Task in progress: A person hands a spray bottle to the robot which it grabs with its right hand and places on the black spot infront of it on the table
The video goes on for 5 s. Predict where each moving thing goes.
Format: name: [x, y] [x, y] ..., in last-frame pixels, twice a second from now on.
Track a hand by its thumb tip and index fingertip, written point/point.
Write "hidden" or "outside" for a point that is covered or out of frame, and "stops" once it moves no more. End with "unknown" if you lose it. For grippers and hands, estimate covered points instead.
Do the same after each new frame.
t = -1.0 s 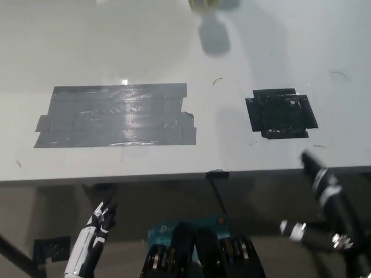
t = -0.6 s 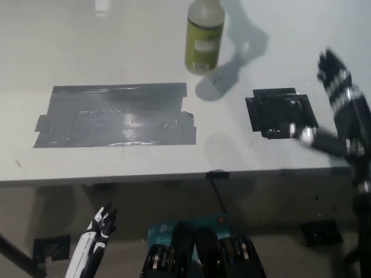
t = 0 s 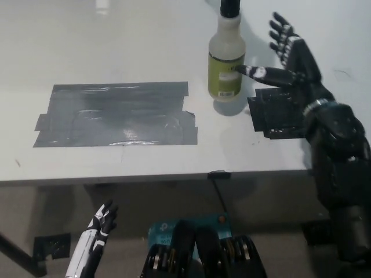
spray bottle with green label: [227, 50] [227, 50] [221, 54] [220, 55] [227, 44] [263, 35] [319, 47] [301, 67] [291, 68] [292, 71] [291, 72]
left robot hand: [109, 202]/[117, 207] [110, 199]/[117, 203] [110, 194]/[117, 198] [110, 191]/[118, 195] [110, 188]/[118, 192] [110, 187]/[118, 192] [110, 188]/[118, 193] [110, 188]/[118, 193] [110, 188]/[118, 193] [111, 186]/[119, 192] [111, 185]/[119, 190]
right robot hand: [235, 68]/[275, 14] [197, 53]/[237, 5] [191, 71]/[231, 28] [192, 75]/[230, 32] [201, 55]/[231, 36] [236, 42]/[267, 29] [291, 53]/[322, 39] [273, 75]/[301, 64] [264, 78]/[292, 65] [262, 86]/[298, 63] [262, 106]/[299, 72]

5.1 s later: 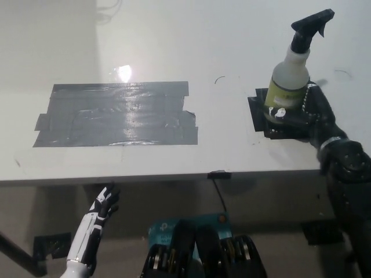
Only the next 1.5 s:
left robot hand: [111, 184]/[119, 190] [111, 182]/[118, 188] [111, 184]/[118, 190] [109, 192]/[117, 196]
right robot hand: [262, 110]/[299, 74] [317, 129]/[349, 71] [309, 185]/[351, 118] [258, 251]/[283, 184]

